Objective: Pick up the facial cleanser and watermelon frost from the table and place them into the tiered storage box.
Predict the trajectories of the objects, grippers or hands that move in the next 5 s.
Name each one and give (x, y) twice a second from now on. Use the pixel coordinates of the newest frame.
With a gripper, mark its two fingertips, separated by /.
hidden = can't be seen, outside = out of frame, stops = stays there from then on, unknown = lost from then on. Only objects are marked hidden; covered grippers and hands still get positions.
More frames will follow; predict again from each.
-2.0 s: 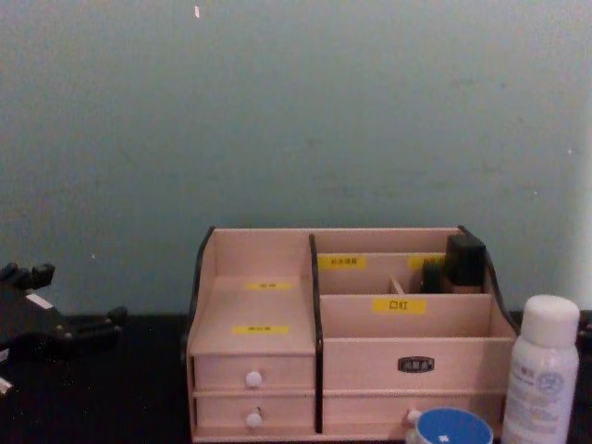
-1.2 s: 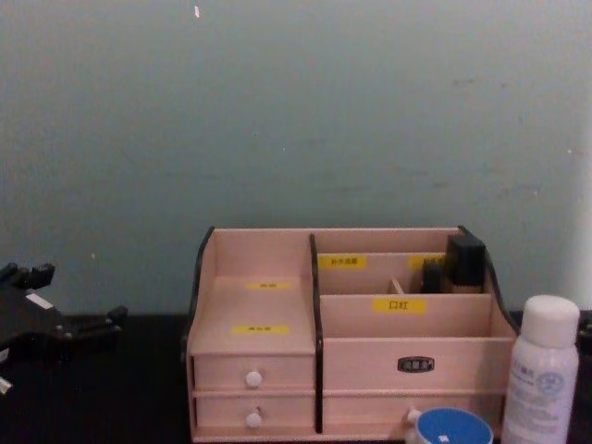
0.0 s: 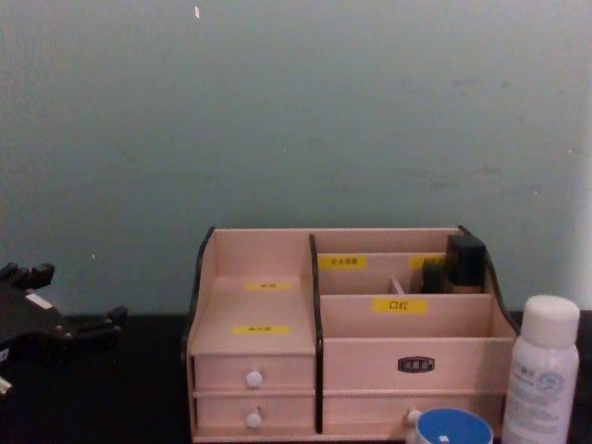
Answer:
white spray bottle: (542, 381) (542, 381) (542, 381) (542, 381) (542, 381) (542, 381) (545, 379) (512, 302) (479, 226) (432, 176) (392, 204)
robot's right gripper: outside outside (539, 412)/outside (508, 382)/(571, 353) (498, 380)/(560, 352) (506, 375)/(550, 355) (510, 373)/(548, 356) (540, 286)/(576, 269) (481, 183)/(516, 172) (404, 158)/(438, 152) (367, 187)/(400, 181)

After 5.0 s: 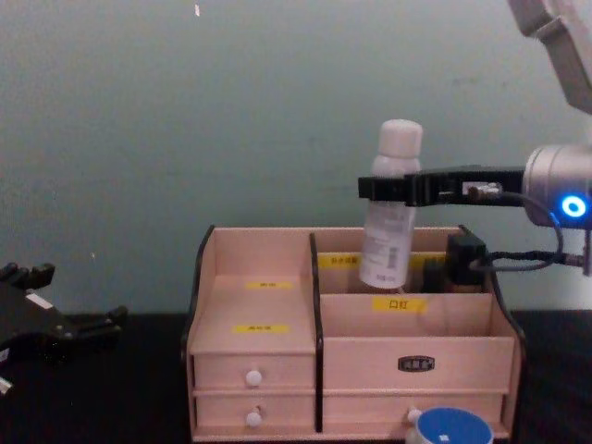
white spray bottle: (392, 204) (378, 210) (375, 226) (374, 248) (373, 258) (373, 261) stops
robot's right gripper: (367, 187)/(400, 181) (352, 194)/(385, 186) (349, 209)/(382, 200) (347, 236)/(380, 227) (346, 249)/(378, 238) (342, 249)/(383, 236) (337, 251)/(390, 234) (347, 230)/(402, 213) (389, 250)/(443, 227) (440, 355)/(486, 315) (466, 440)/(506, 387)

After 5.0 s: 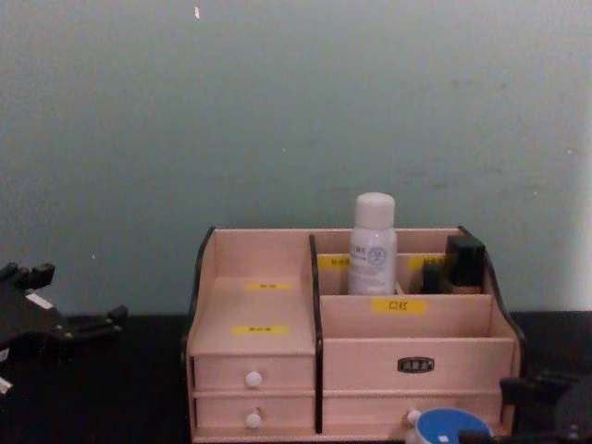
clear jar with blue lid: (450, 442) (450, 442) (450, 442) (450, 442) (450, 442) (450, 442) (449, 442) (448, 442) (446, 428) (426, 347) (364, 283)
robot's right gripper: (466, 440)/(506, 387) outside/(511, 408) outside/(498, 409) outside/(483, 410) outside/(475, 413) outside/(473, 411) outside/(469, 414) outside/(466, 417) (437, 432)/(467, 398) (419, 333)/(450, 304) (354, 260)/(388, 239)

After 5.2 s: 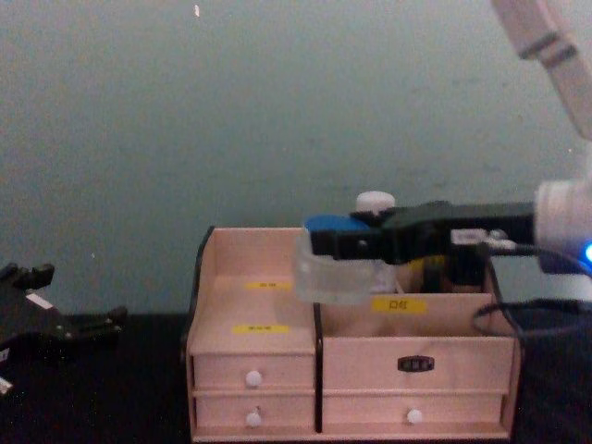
clear jar with blue lid: (335, 261) (289, 257) (261, 265) (261, 279) (260, 284) stops
robot's right gripper: (318, 241)/(354, 223) (259, 227)/(296, 213) (244, 244)/(281, 232) (243, 262)/(280, 247) (243, 264)/(279, 248) (236, 267)/(287, 246) (236, 236)/(288, 217) (278, 133)/(334, 122) (442, 145)/(503, 135) (529, 223)/outside (541, 276)/outside

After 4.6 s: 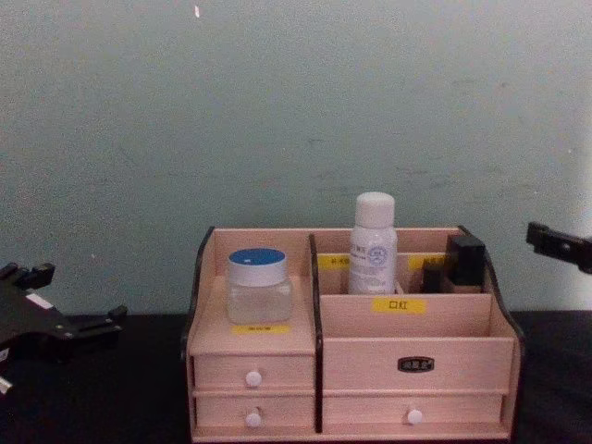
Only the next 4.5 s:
robot's right gripper: (535, 231)/outside (538, 290)/outside (533, 302)/outside stops

